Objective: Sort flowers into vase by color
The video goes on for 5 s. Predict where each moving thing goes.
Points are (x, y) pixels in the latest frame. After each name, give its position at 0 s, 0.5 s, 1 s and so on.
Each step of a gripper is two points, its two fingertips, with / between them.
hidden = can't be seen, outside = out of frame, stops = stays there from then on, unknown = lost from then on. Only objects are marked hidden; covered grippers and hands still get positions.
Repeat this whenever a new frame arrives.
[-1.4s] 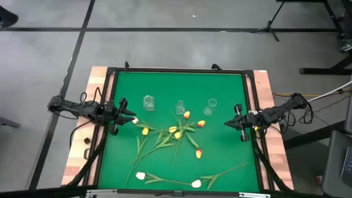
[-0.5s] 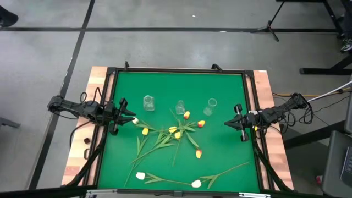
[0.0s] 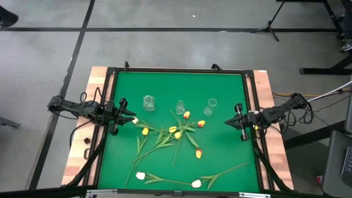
robot's right gripper: (225, 123)/(225, 123) (228, 129)/(228, 129) (223, 137)/(223, 137) (213, 164)/(212, 163) (221, 171)/(221, 169) (220, 175)/(218, 169) (217, 174)/(215, 165) (215, 178)/(212, 169) (220, 185)/(217, 175) (216, 178)/(216, 172) (215, 174)/(215, 173)

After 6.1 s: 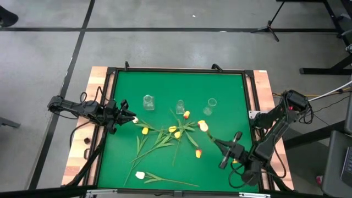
white tulip: (215, 141) (220, 124) (224, 108) (229, 91) (238, 90) (234, 89) (231, 87) (221, 88) (195, 91) (172, 95) (162, 99)
robot's left gripper: (136, 116)/(135, 118) (136, 116)/(135, 118) (136, 115)/(135, 118) (136, 115)/(135, 118) (137, 113)/(136, 116) (137, 108)/(136, 111) (136, 104)/(136, 107) (136, 101)/(136, 103) (136, 102)/(136, 104) (135, 100)/(135, 102) (135, 102)/(134, 105)
robot's right gripper: (213, 139)/(213, 139) (194, 147)/(194, 147) (195, 127)/(195, 127) (224, 90)/(224, 90) (233, 91)/(233, 90) (229, 91)/(229, 91) (226, 87)/(226, 87) (222, 84)/(222, 84) (190, 92)/(190, 92) (167, 96)/(167, 96) (162, 94)/(162, 94)

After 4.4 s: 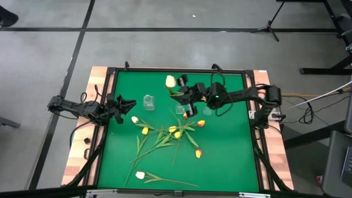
white tulip: (174, 94) (165, 100) (151, 96) (144, 86) (143, 85) (141, 85) stops
robot's left gripper: (136, 101)/(136, 103) (135, 101)/(135, 104) (135, 103)/(134, 108) (136, 104)/(136, 110) stops
robot's right gripper: (171, 95)/(171, 95) (163, 97)/(163, 97) (146, 92)/(146, 92) (141, 87)/(141, 86) (141, 85)/(141, 85) (140, 85)/(140, 85) (139, 86)/(138, 84) (140, 84)/(139, 82) (141, 87)/(140, 85) (143, 91)/(140, 87) (159, 93)/(154, 91)

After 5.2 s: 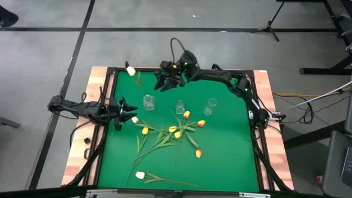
robot's left gripper: (138, 109)/(137, 114) (138, 115)/(136, 120) (137, 118)/(134, 123) (134, 115)/(130, 120) (134, 115)/(131, 120) (135, 112)/(132, 116) (133, 114)/(128, 117) (149, 125)/(148, 131) (148, 131)/(147, 137) (146, 127)/(145, 134) (146, 125)/(145, 132)
robot's right gripper: (161, 91)/(155, 89) (172, 123)/(164, 122) (220, 133)/(206, 132) (240, 99)/(237, 88) (229, 118)/(231, 108) (251, 106)/(249, 96) (265, 105)/(260, 95) (231, 127)/(230, 117) (193, 152)/(193, 142) (173, 166)/(174, 156) (164, 176)/(164, 167)

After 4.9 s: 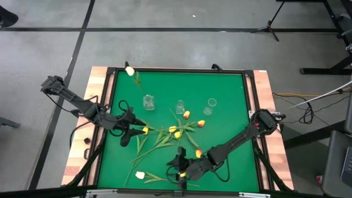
white tulip: (161, 179) (161, 179) (161, 179) (161, 179) (161, 178) (160, 173) (156, 167) (156, 152) (159, 134) (164, 116) (169, 97)
orange-yellow tulip: (183, 127) (183, 127) (183, 127) (183, 127) (183, 127) (183, 127) (183, 127) (184, 120) stops
robot's left gripper: (146, 126)/(145, 132) (145, 125)/(145, 132) (145, 124)/(145, 131) (145, 124)/(145, 131) (145, 124)/(145, 131) (144, 125)/(144, 131) (143, 126)/(143, 133) (137, 120)/(136, 126) (135, 117)/(134, 124) stops
robot's right gripper: (165, 174)/(166, 165) (159, 178)/(159, 169) (158, 179)/(158, 171) (157, 182)/(157, 173) (157, 184)/(157, 176) (158, 170)/(158, 170) (154, 167)/(154, 166) (156, 150)/(156, 149) (150, 142)/(150, 142) (146, 123)/(146, 123) (159, 103)/(159, 103)

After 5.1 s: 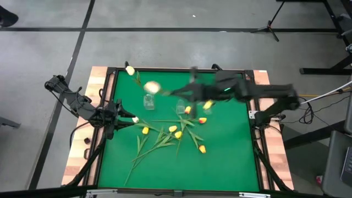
white tulip: (170, 93) (209, 88) (205, 91) (179, 90) (162, 85) (155, 81) (150, 80) (147, 84) (151, 87) stops
robot's right gripper: (170, 94)/(170, 94) (213, 83)/(213, 83) (202, 92)/(202, 92) (177, 88)/(177, 88) (160, 83)/(160, 83) (152, 79)/(152, 79) (150, 78)/(150, 78) (146, 81)/(146, 78) (144, 86)/(144, 81) (144, 90)/(145, 85) (155, 91)/(156, 86)

